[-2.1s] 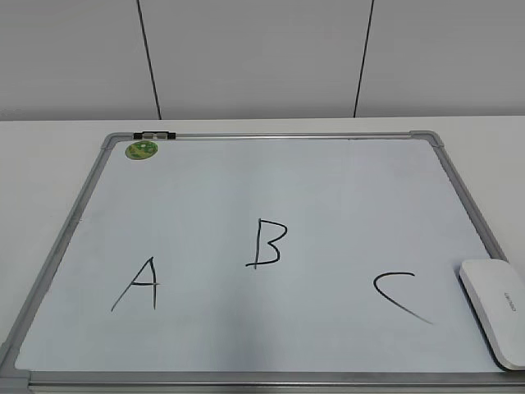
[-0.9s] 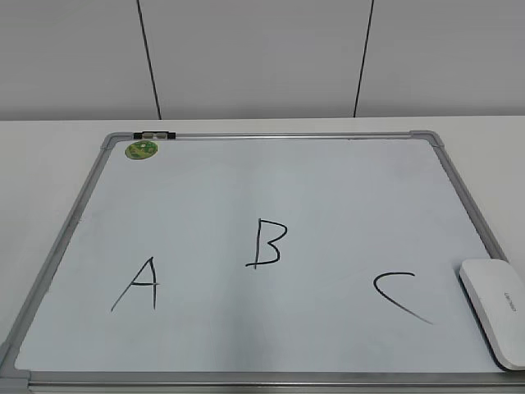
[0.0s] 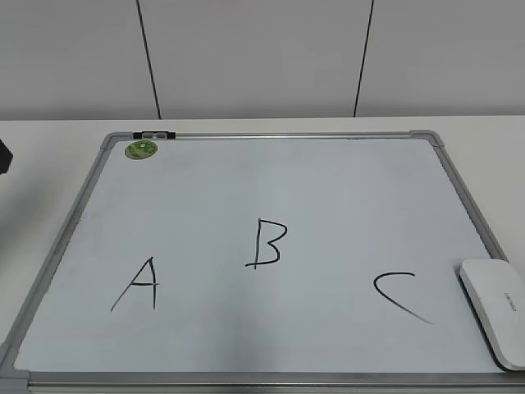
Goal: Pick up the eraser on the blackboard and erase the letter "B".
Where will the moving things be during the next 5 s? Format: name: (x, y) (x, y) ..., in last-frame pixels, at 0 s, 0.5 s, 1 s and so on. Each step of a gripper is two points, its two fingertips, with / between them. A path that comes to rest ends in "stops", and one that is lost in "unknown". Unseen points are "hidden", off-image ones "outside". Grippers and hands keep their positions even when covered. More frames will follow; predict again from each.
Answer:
robot's left gripper: outside/(43, 139) (46, 183)/(85, 182) (73, 191)/(102, 190) (77, 206)/(99, 205) (83, 211)/(102, 209) (86, 217)/(100, 216) (91, 220)/(98, 218) stops
robot's right gripper: outside outside outside outside outside outside outside outside outside outside (510, 304)/outside

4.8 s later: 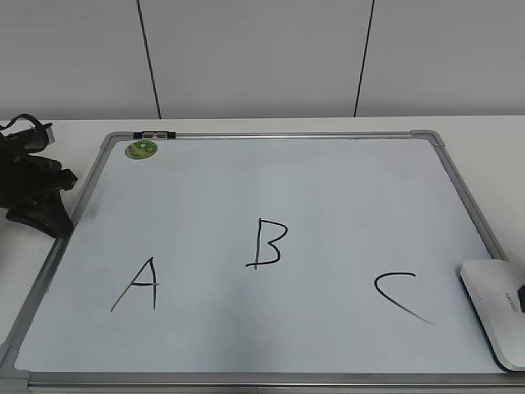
white eraser: (502, 314) (502, 314) (502, 314) (502, 314) (502, 308) (503, 297) (443, 210) (376, 217) (310, 232) (301, 230) (290, 231)
robot's right gripper: outside (493, 317)/outside (493, 318)/outside (481, 323)/outside (478, 327)/outside (483, 319)/outside (425, 220)/(466, 211) (321, 207)/(355, 193) (286, 240)/(316, 223) (282, 240)/(309, 222) (279, 240)/(306, 221)

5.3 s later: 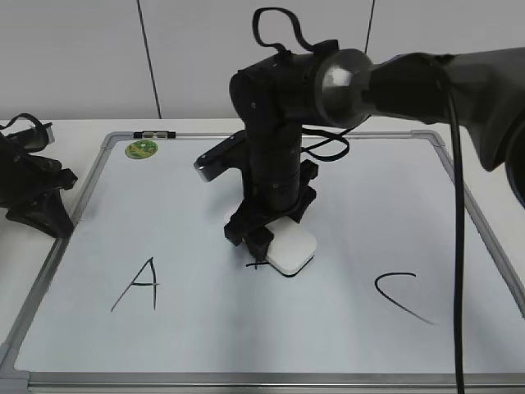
white eraser: (272, 240) (241, 261) (256, 248) (303, 222) (301, 222) (284, 231) (267, 239) (300, 209) (331, 178) (402, 159) (453, 193)
robot's right gripper: (257, 255)/(282, 230) (223, 281)/(249, 252) (242, 264)/(267, 235) (291, 232)/(317, 211) (302, 229)/(328, 208) (239, 267)/(265, 240) (252, 254)/(277, 227) (303, 225)/(328, 202) (316, 188)/(346, 169) (383, 166)/(417, 157) (433, 198)/(470, 193)

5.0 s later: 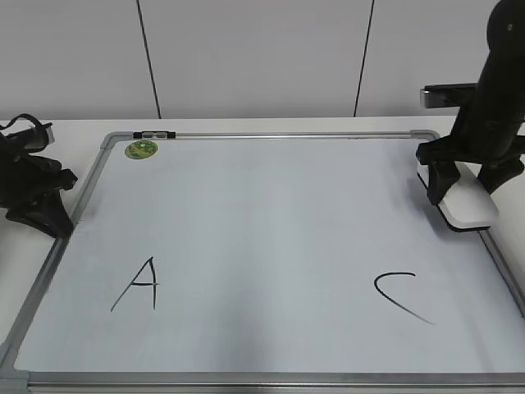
white eraser: (457, 195) (462, 202) (461, 208) (461, 214) stops
robot's left gripper: (95, 218)/(97, 218) (95, 218)/(97, 218) (95, 218)/(97, 218) (95, 218)/(97, 218) (91, 216)/(101, 214) (75, 162)/(100, 157) outside/(34, 64) outside outside outside outside
robot's right gripper: (435, 200)/(473, 196) (440, 204)/(478, 203) (441, 214)/(478, 214) (434, 221)/(478, 221) (459, 185)/(508, 183) (488, 153)/outside outside outside outside outside outside

